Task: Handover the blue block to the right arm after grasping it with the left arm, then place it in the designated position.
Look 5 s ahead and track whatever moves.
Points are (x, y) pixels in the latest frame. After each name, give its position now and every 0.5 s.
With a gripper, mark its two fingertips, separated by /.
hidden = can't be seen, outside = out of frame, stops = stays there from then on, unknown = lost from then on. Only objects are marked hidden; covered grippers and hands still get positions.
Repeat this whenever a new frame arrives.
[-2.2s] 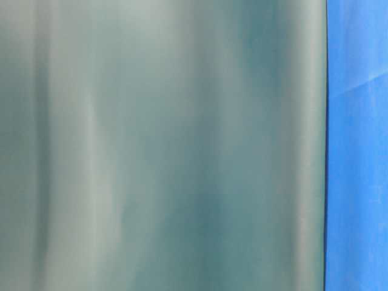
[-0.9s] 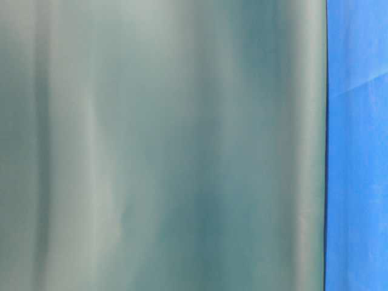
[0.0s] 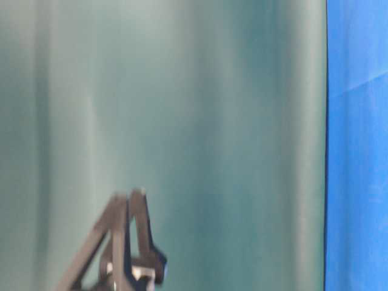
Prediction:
robot's left gripper: (125, 200)/(99, 212) (136, 115)/(114, 104) (158, 103)/(142, 89) (228, 96)/(233, 80) (237, 93)/(244, 78) (236, 92)/(243, 76) (238, 90)/(245, 74) (291, 82)/(315, 64) outside outside outside

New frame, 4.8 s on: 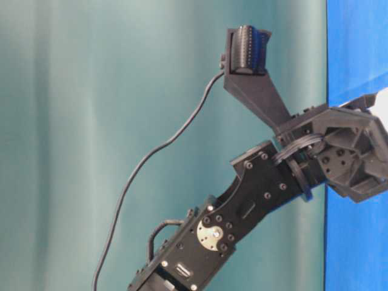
blue block: hidden hidden hidden (206, 100) (170, 106) (147, 110) (147, 110) (148, 111) (109, 142) (97, 184) (95, 224)
robot's left gripper: outside outside (373, 86)/outside (229, 94)/(231, 86) (150, 105)/(141, 98) (146, 106)/(137, 100) (147, 107)/(137, 100) (147, 107)/(138, 100) (118, 130)/(103, 127) (88, 203)/(69, 212) (90, 216)/(71, 226)

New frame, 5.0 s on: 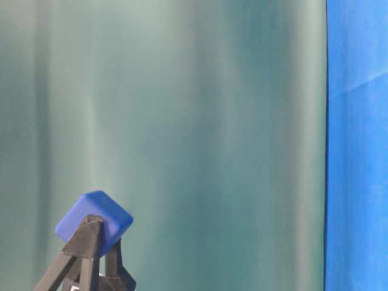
robot's right gripper: outside outside outside outside outside outside outside outside/(32, 19) (77, 127)/outside (83, 217)/(6, 223) (83, 219)/(18, 224)

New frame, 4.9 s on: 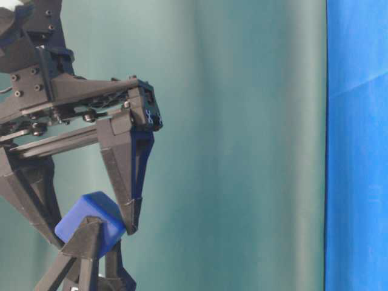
blue block: (93, 225) (92, 225) (95, 225) (92, 203) (86, 167) (77, 111) (80, 111) (79, 104) (78, 98) (77, 92) (80, 91)
robot's left gripper: (90, 217)/(70, 227) (93, 217)/(74, 228) (95, 217)/(76, 228) (98, 214)/(62, 233) (88, 237)/(49, 263) (87, 242)/(48, 269) stops
robot's right gripper: (86, 218)/(11, 224) (75, 219)/(31, 223) (79, 218)/(35, 223) (82, 217)/(39, 221) (77, 162)/(36, 169) (68, 105)/(27, 113) (61, 103)/(35, 113) (32, 93)/(48, 100) (30, 87)/(55, 93) (31, 87)/(57, 93) (36, 87)/(61, 92)

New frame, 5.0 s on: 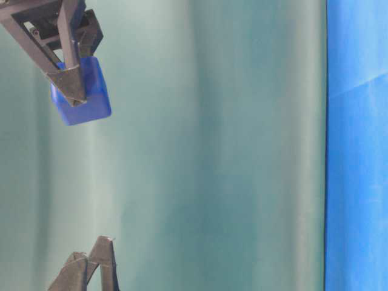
blue block: (80, 91) (131, 59) (164, 38) (178, 36) (218, 55) (299, 86) (387, 103) hidden hidden hidden hidden
robot's right gripper: (37, 87)/(61, 92) (93, 71)/(109, 74) (142, 44)/(151, 47) (146, 45)/(153, 48) (190, 69)/(192, 70) (273, 118)/(268, 113) (367, 141)/(352, 136) outside outside outside outside

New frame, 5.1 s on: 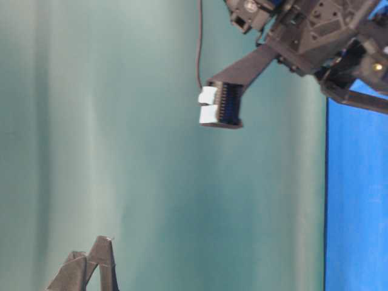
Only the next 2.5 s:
robot's right gripper: outside (269, 122)/(270, 113) (140, 59)/(161, 59) (103, 24)/(130, 30) (47, 19)/(86, 36) (43, 16)/(83, 40)

